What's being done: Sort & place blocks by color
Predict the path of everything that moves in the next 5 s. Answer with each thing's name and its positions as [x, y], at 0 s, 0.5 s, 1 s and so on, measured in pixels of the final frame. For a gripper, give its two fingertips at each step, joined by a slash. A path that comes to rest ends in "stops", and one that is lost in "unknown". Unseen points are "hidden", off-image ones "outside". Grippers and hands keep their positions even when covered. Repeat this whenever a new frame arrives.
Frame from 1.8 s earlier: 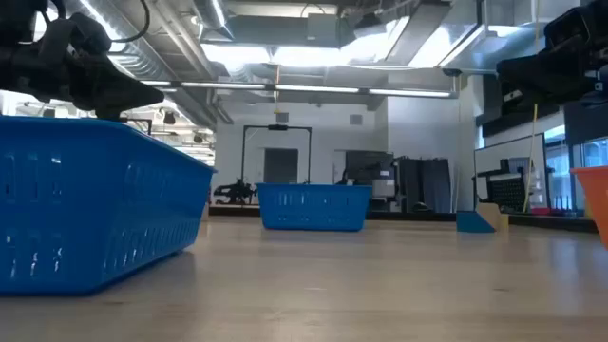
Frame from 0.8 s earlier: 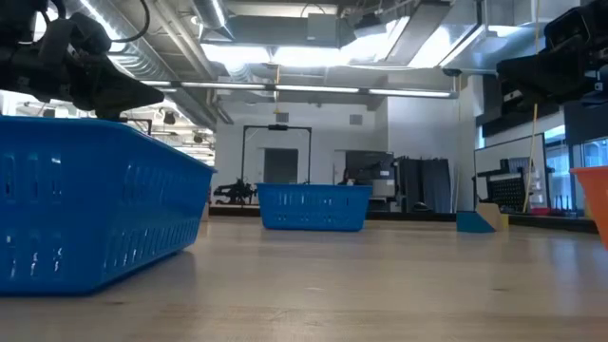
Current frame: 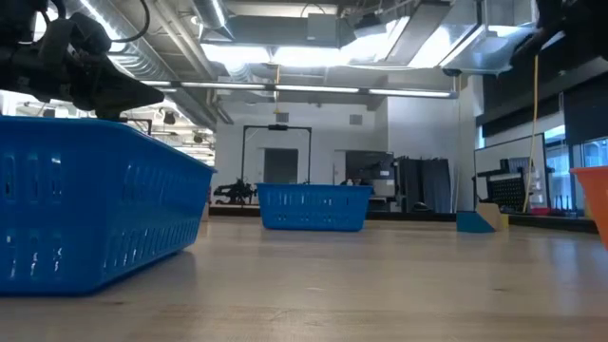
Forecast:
natural wood block: [488, 217] [488, 217] [488, 217] [490, 217] [473, 199] [424, 168] [339, 139] hidden hidden hidden hidden
robot's left gripper: [163, 96]/[163, 96] [163, 96]/[163, 96] [163, 96]/[163, 96] [163, 96]/[163, 96] [163, 96]/[163, 96] [163, 96]/[163, 96] [163, 96]/[163, 96] [163, 96]/[163, 96] [164, 88]/[164, 88] [175, 65]/[176, 53] [163, 149]/[182, 136]
robot's right gripper: outside [461, 81]/[473, 104] [476, 194]/[502, 195] [474, 217]/[496, 211] [488, 220]/[492, 218] [420, 132]/[420, 133] [349, 147]/[350, 147] [332, 149]/[341, 160] [342, 51]/[351, 75] outside/[388, 19] [400, 16]/[406, 39]

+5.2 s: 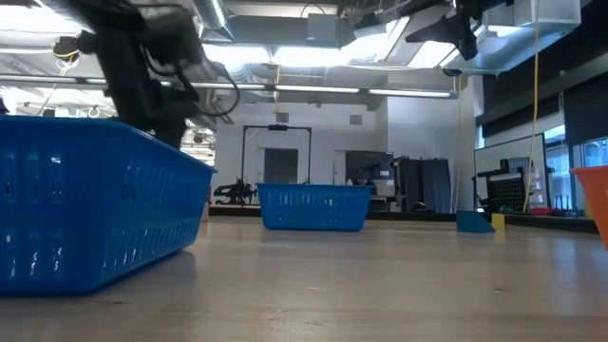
natural wood arch block: [194, 211] [196, 207] [198, 202] [227, 157] [282, 124] [302, 169] hidden hidden hidden hidden hidden
robot's left gripper: [159, 182]/[179, 178] [169, 206]/[191, 210] [177, 216]/[191, 218] [207, 163]/[216, 158] [291, 132]/[298, 128] [292, 177]/[304, 176] [270, 109]/[277, 85] [2, 72]/outside outside outside outside

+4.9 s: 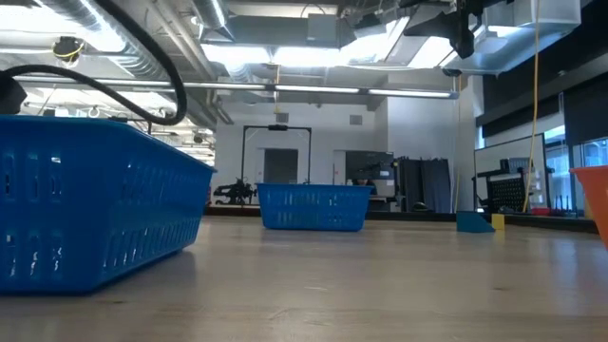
blue wedge block: [473, 222] [473, 222] [473, 222] [473, 222] [473, 222] [473, 222] [473, 222] [475, 222] [485, 212] [494, 94] hidden
robot's left gripper: outside outside [246, 82]/[253, 72] [292, 176]/[303, 168] [300, 133]/[317, 99] [261, 0]/outside outside outside outside [246, 12]/outside [244, 18]/outside
robot's right gripper: [400, 8]/[404, 33] [401, 10]/[405, 35] [401, 10]/[405, 35] [400, 9]/[405, 34] [394, 18]/[401, 44] [452, 171]/[482, 176] [455, 212]/[486, 215] [461, 234]/[495, 236] [472, 226]/[492, 225] [503, 87]/[509, 106] outside

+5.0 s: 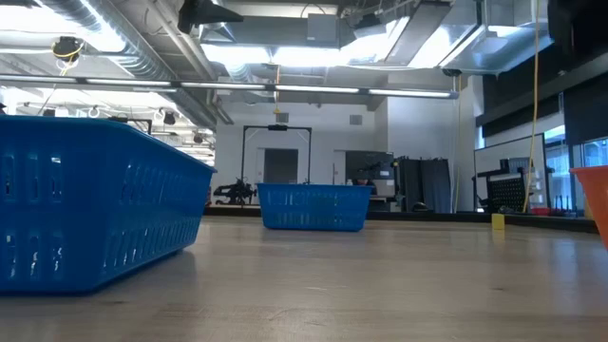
blue block: hidden hidden hidden hidden hidden hidden hidden hidden hidden [276, 32] [309, 10]
robot's left gripper: [244, 18]/outside [245, 17]/outside [250, 4]/outside [226, 61]/[246, 32] [185, 166]/[210, 168] [186, 179]/[201, 184] [176, 189]/[185, 194] [177, 200]/[182, 203] [197, 166]/[202, 164] [282, 40]/[287, 24] [308, 25]/[314, 6]
robot's right gripper: outside outside outside/[365, 43] outside/[359, 36] [354, 7]/[363, 44] [354, 7]/[364, 45] [354, 6]/[364, 46] [353, 5]/[364, 45] outside/[361, 40] outside/[342, 39] [316, 7]/[320, 25]

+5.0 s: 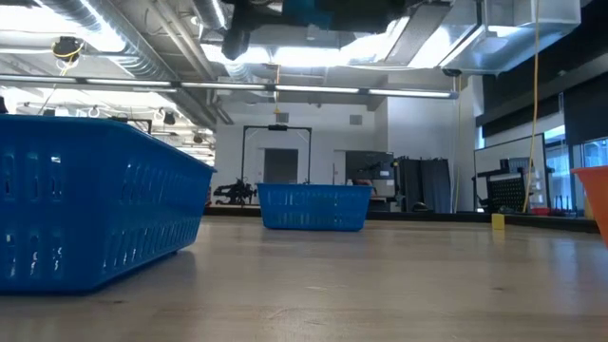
blue block: [309, 10] [315, 8] [365, 13] [485, 16] hidden hidden hidden hidden hidden hidden hidden
robot's left gripper: [308, 25]/[314, 6] [318, 24]/[324, 4] [310, 33]/outside [247, 37]/[258, 11] [246, 29]/[257, 2] [228, 7]/outside [1, 36]/outside outside outside outside [46, 99]/[41, 97]
robot's right gripper: [316, 7]/[320, 25] [315, 17]/[319, 23] [343, 21]/[345, 27] outside/[588, 16] outside outside [490, 18]/[472, 66] [474, 36]/[459, 76] [462, 40]/[453, 78] [462, 40]/[453, 78] outside/[426, 43]

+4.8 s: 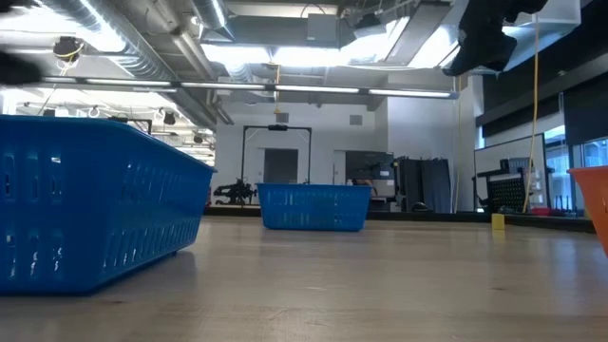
robot's left gripper: outside [188, 89]/[187, 88] [291, 94]/[291, 93] [304, 98]/[304, 97] [299, 73]/[299, 65] outside outside outside [236, 31]/[241, 20] [158, 151]/[180, 149] [145, 176]/[171, 177]
robot's right gripper: [460, 33]/[452, 74] [360, 11]/[377, 59] [297, 58]/[313, 98] [300, 71]/[312, 96] [336, 79]/[346, 98] [547, 20]/[549, 52] outside outside [513, 2]/[515, 66] [470, 40]/[482, 85] [470, 40]/[483, 85]

